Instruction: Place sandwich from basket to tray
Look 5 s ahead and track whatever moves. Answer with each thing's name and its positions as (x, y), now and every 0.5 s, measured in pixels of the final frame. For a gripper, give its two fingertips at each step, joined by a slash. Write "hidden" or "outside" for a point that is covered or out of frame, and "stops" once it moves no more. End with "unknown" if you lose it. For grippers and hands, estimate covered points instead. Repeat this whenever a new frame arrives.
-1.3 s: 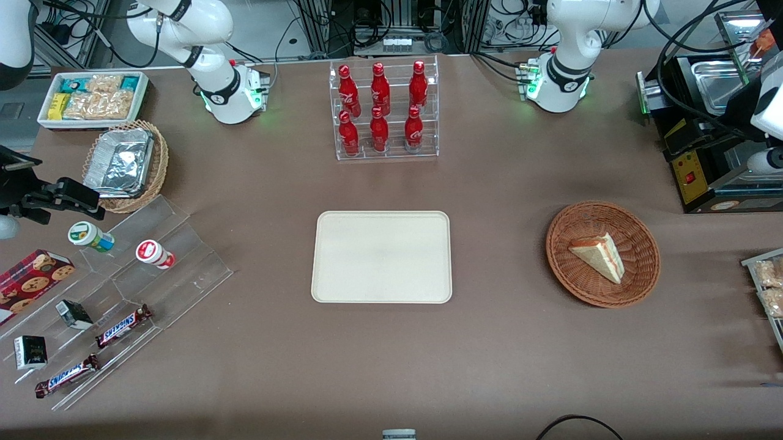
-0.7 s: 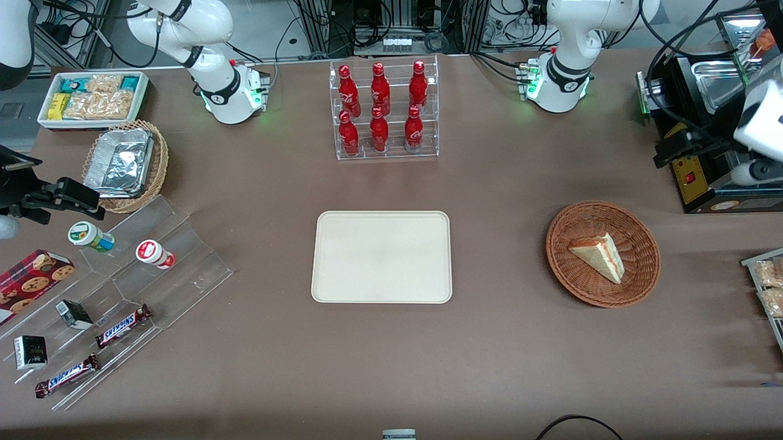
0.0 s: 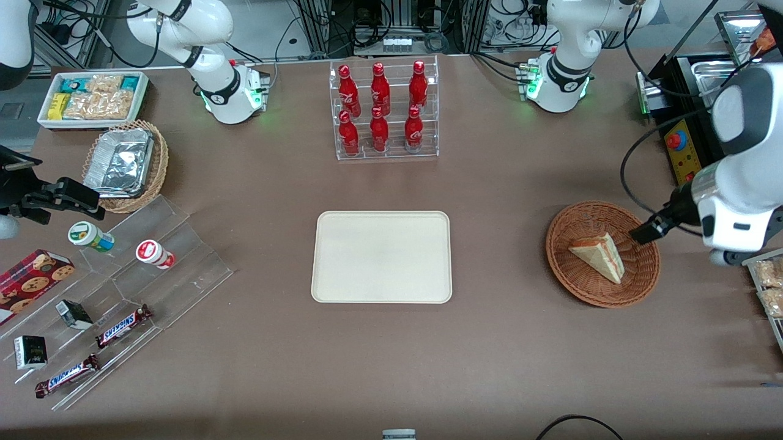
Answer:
triangular sandwich: (599, 255) (599, 255) (599, 255) (599, 255) (599, 255) (599, 255) (599, 255) (603, 248) (597, 242) (562, 241) (503, 250)
gripper: (633, 237)/(664, 210) (617, 268)/(639, 238) (602, 272)/(621, 243) (598, 265)/(615, 237) (597, 262)/(613, 235) (595, 262)/(610, 236) (596, 255)/(601, 245) (601, 244)/(605, 238) (602, 231)/(607, 225) (561, 229)/(568, 224) (497, 231)/(506, 228)

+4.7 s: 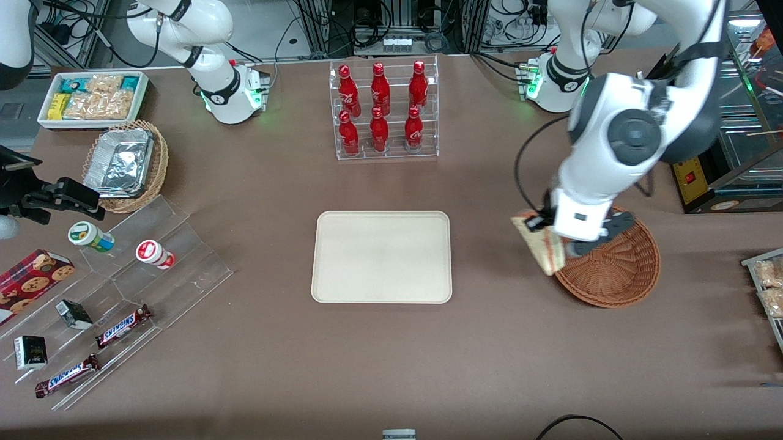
triangular sandwich: (542, 242) (481, 254) (439, 254) (422, 252) stops
gripper: (536, 227)/(544, 223) (474, 238)/(483, 235) (434, 238)/(442, 236) (412, 236)/(420, 235) (415, 240)/(423, 239) (410, 243)/(428, 241) (402, 243)/(435, 237) (421, 230)/(459, 219) (472, 213)/(513, 196) (525, 186)/(567, 166) (610, 172)/(655, 154)

